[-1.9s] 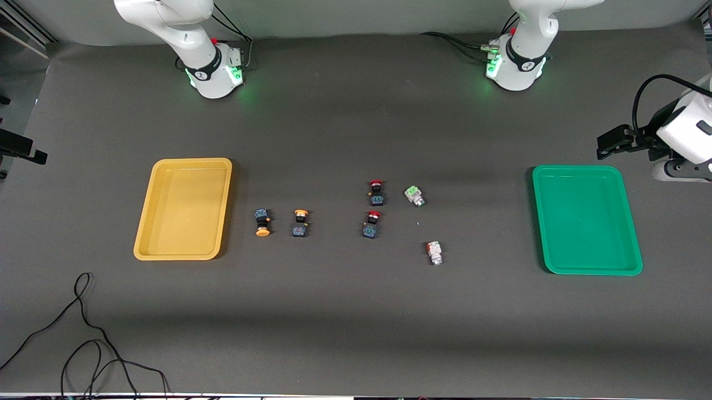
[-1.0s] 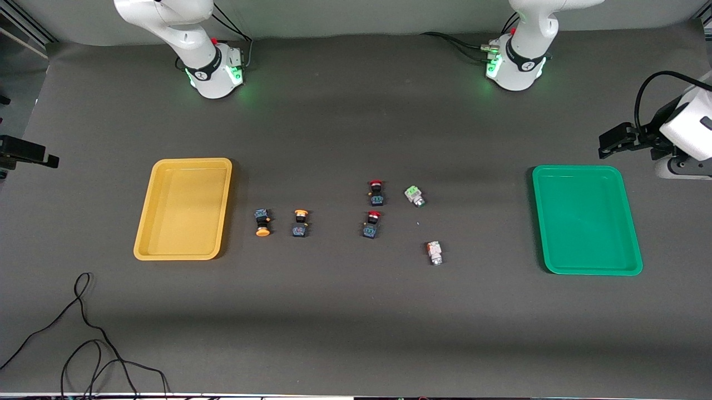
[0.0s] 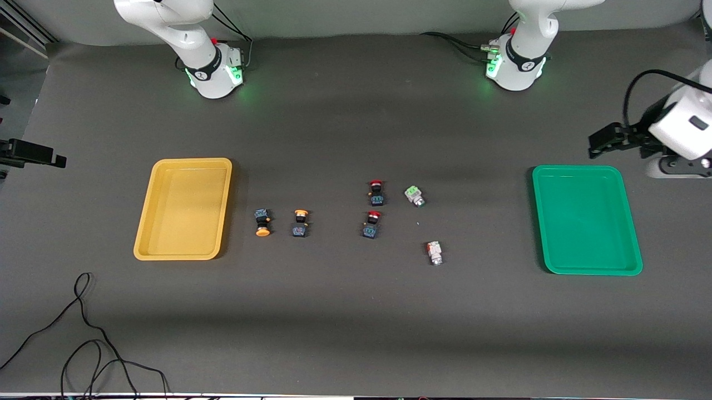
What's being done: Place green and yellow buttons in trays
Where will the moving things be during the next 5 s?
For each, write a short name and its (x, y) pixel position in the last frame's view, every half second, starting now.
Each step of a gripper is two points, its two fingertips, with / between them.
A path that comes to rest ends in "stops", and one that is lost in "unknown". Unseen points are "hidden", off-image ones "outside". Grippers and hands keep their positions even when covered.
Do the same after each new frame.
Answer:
yellow-capped black button: (263, 222) (263, 222) (263, 222) (263, 222) (263, 222) (263, 222) (239, 214) (190, 206) (187, 206) (197, 209) (200, 210)
green and white button: (414, 196) (414, 196) (414, 196) (414, 196) (414, 196) (414, 196) hidden hidden hidden (424, 166) (495, 171)
robot's left gripper: (591, 154)/(638, 154) (517, 150)/(560, 146) (440, 143)/(479, 133) (410, 155)/(445, 142) (410, 177)/(438, 161) (403, 193)/(427, 178) (399, 198)/(422, 184) (402, 199)/(423, 185) (407, 197)/(417, 191) (414, 182)/(425, 175) (470, 161)/(485, 156)
robot's right gripper: (26, 163)/(64, 163) (102, 157)/(142, 161) (183, 183)/(217, 187) (245, 202)/(275, 203) (246, 222)/(275, 221) (253, 227)/(273, 226) (235, 217)/(246, 217) (172, 206)/(183, 205) (184, 212)/(194, 212) (193, 215)/(205, 214) (182, 206)/(210, 205)

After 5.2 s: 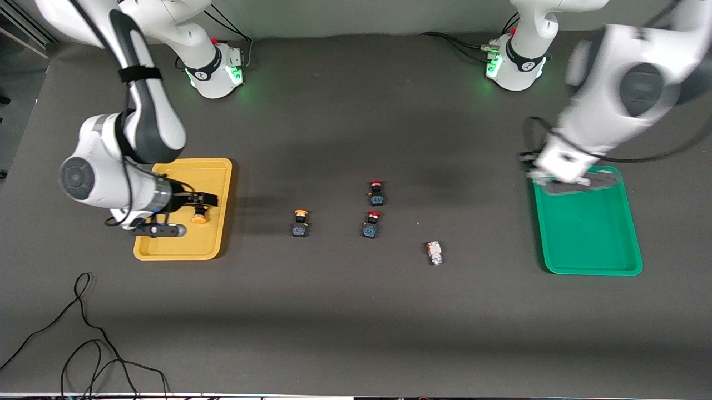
yellow-capped black button: (300, 223) (300, 223) (300, 223) (301, 223) (298, 222) (261, 210) (188, 201) (168, 207) (163, 211) (168, 214) (170, 217)
green and white button: (538, 174) (556, 194) (574, 214) (569, 220) stops
robot's left gripper: (527, 169)/(543, 166) (599, 183)/(615, 183) (569, 208)/(583, 208) (561, 220)/(575, 219) (567, 218)/(598, 217) (575, 204)/(612, 203) (466, 204)/(501, 199) (425, 225)/(457, 215) (420, 244)/(448, 235) (419, 248)/(446, 240) (428, 248)/(437, 245)
robot's right gripper: (186, 203)/(215, 203) (257, 205)/(287, 209) (281, 226)/(309, 231) (286, 230)/(312, 234) (293, 232)/(305, 234) (259, 219)/(273, 221) (176, 210)/(191, 210) (159, 219)/(173, 217) (159, 219)/(172, 217) (164, 221)/(177, 219) (156, 221)/(177, 217)

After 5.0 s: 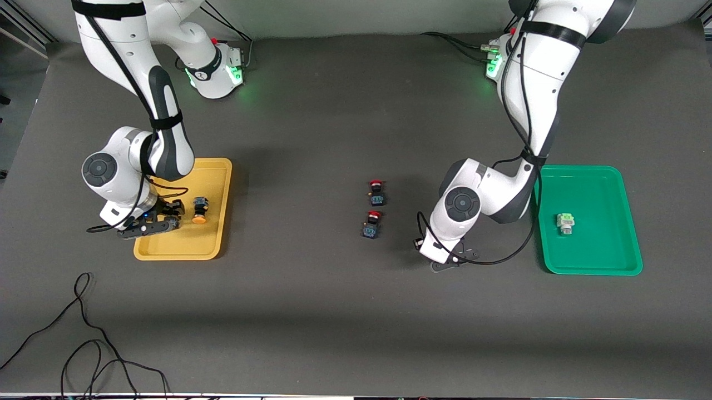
robot's left gripper: (427, 248)/(437, 244) (435, 246)/(445, 242) (503, 204)/(517, 202) (616, 205)/(630, 205) (593, 208)/(604, 208) (588, 213)/(606, 214) (617, 210)/(652, 211) (646, 179)/(693, 182) (611, 157)/(661, 161) (598, 153)/(647, 156) (599, 156)/(647, 157)
robot's right gripper: (156, 221)/(177, 217) (155, 217)/(177, 212) (108, 203)/(134, 200) (62, 169)/(98, 166) (48, 163)/(91, 161) (51, 164)/(94, 162) (57, 165)/(100, 163) (52, 156)/(94, 153) (63, 151)/(105, 147) (71, 150)/(115, 146) (74, 154)/(118, 152)

